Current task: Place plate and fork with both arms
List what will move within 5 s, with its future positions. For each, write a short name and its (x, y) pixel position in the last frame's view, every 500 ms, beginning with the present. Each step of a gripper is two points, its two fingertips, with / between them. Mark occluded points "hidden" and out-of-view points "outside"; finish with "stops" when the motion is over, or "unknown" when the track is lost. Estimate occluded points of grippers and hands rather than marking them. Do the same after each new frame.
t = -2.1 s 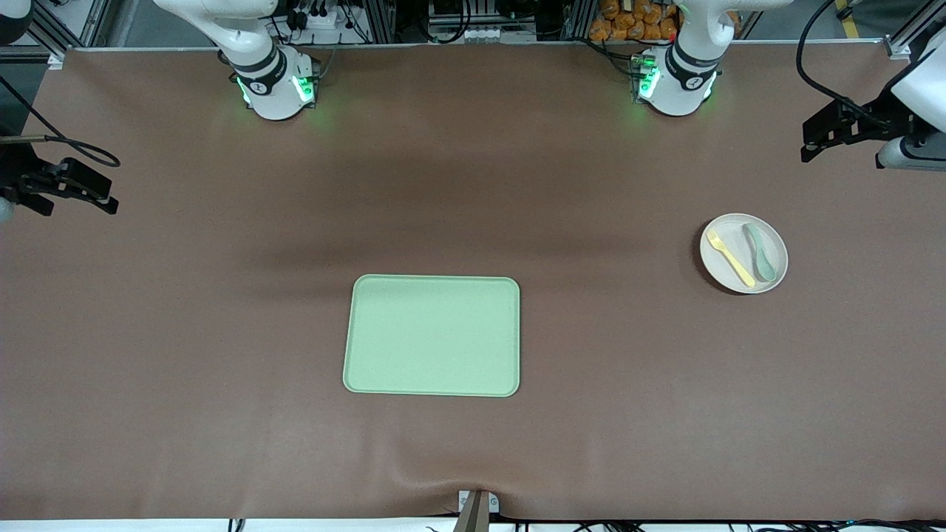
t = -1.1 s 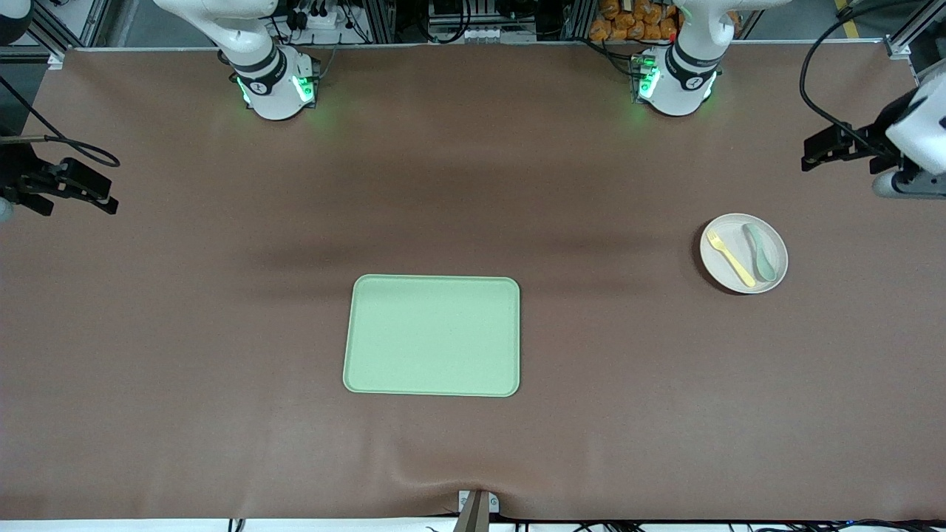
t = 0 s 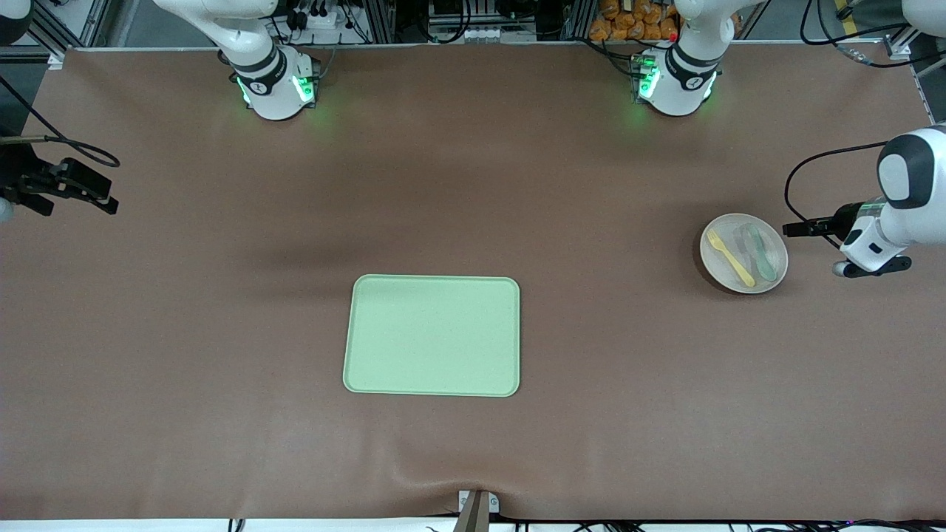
round beige plate: (743, 253) (743, 253) (743, 253) (743, 253) (746, 252) (749, 254) (740, 274) (702, 295) (624, 315) (521, 328) (473, 324)
yellow fork: (730, 259) (730, 259) (730, 259) (730, 259) (733, 257) (735, 259) (726, 278) (688, 298) (612, 316) (511, 328) (466, 324)
pale green spoon: (760, 251) (760, 251) (760, 251) (760, 251) (763, 251) (767, 254) (760, 275) (722, 295) (646, 315) (545, 328) (496, 324)
robot's left gripper: (787, 230)/(826, 224) (780, 251)/(816, 246) (772, 255)/(806, 250) (768, 253)/(802, 248) (770, 250)/(792, 246) (779, 249)/(783, 249) (774, 273)/(774, 273) (743, 291)/(743, 291) (648, 318)/(648, 318) (554, 323)/(554, 323) (505, 322)/(505, 322)

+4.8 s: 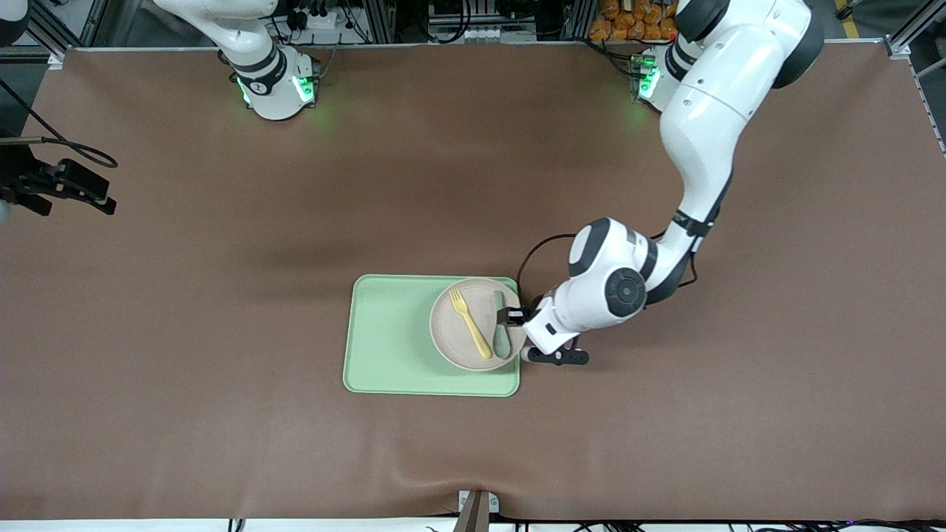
round beige plate: (477, 324) (462, 325) (451, 327) stops
yellow fork: (470, 324) (457, 325) (446, 327) stops
pale green spoon: (501, 324) (486, 326) (474, 328) stops
robot's left gripper: (515, 322)/(515, 322) (498, 326)/(498, 326) (487, 327)/(487, 327) (476, 331)/(496, 333) (474, 343)/(513, 347) (561, 342)/(609, 344) (699, 290)/(756, 289) (797, 222)/(859, 218) (857, 180)/(925, 179) (815, 173)/(881, 176) (817, 172)/(883, 175)
robot's right gripper: (53, 212)/(113, 211) (54, 212)/(114, 211) (55, 213)/(114, 211) (54, 213)/(113, 212) (58, 216)/(116, 215) (85, 227)/(143, 224) (178, 267)/(231, 255) (294, 312)/(339, 294) (361, 331)/(401, 313) (401, 340)/(437, 323) (417, 342)/(445, 329)

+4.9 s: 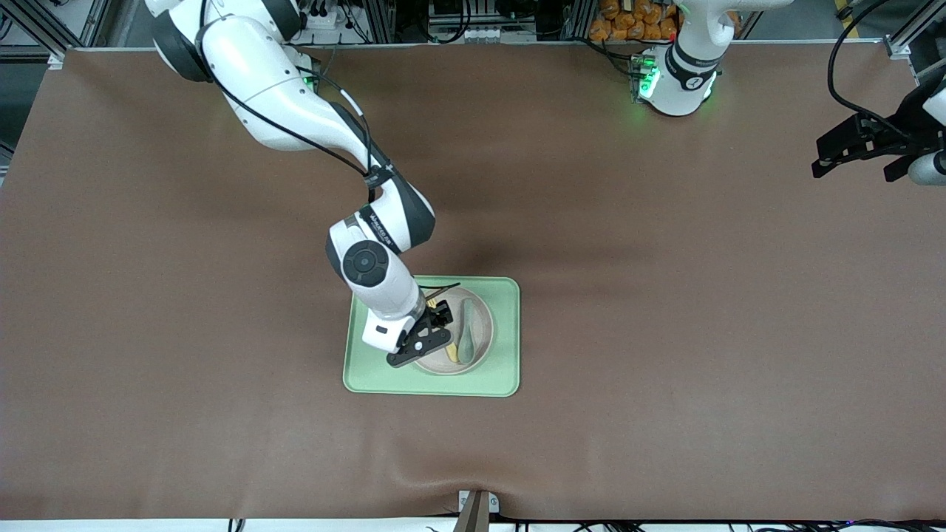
yellow fork: (442, 328) (442, 328) (441, 329) (441, 330) (440, 332) (440, 337) (412, 349) (382, 357) (380, 347) stops
robot's right gripper: (413, 343)/(442, 330) (427, 337)/(449, 326) (430, 334)/(452, 324) (434, 335)/(445, 330) (435, 335)/(442, 333) (438, 340)/(444, 337) (405, 355)/(413, 353) (375, 359)/(382, 359) (377, 348)/(384, 347) (360, 347)/(390, 346) (294, 348)/(340, 350)

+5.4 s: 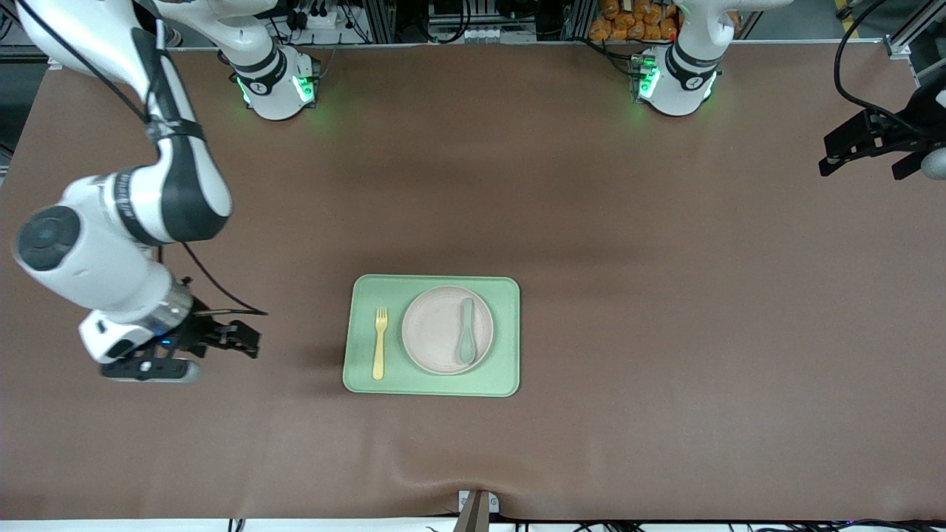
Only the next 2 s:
robot's right gripper: (208, 354)/(257, 354) (130, 302)/(182, 304) (97, 237)/(154, 239) (75, 222)/(136, 225) (78, 217)/(139, 219)

